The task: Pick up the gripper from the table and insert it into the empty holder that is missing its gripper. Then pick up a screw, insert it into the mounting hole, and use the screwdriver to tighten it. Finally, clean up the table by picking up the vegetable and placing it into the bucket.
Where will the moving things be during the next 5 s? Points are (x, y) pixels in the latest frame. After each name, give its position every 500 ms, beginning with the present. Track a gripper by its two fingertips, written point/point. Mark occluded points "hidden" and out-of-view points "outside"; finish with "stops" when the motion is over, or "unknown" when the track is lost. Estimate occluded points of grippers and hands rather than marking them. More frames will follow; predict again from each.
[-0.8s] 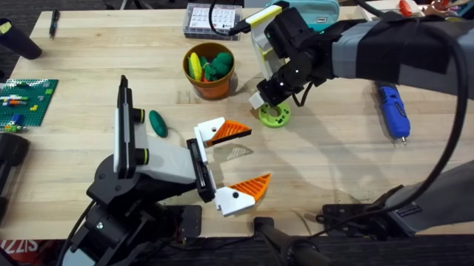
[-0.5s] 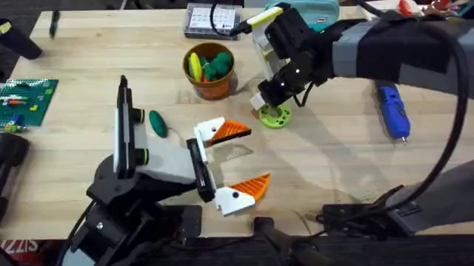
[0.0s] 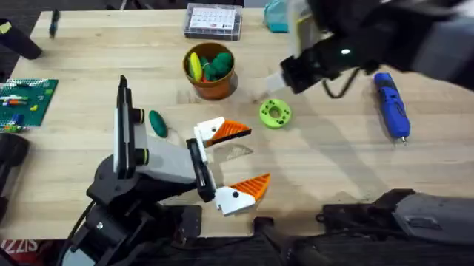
right gripper: (257, 99)/(287, 86) (305, 109)/(333, 95) (310, 120)/(337, 104) (306, 132)/(330, 114) (276, 142)/(292, 124) (271, 140)/(286, 121) (270, 140)/(285, 121) (270, 140)/(284, 120) stops

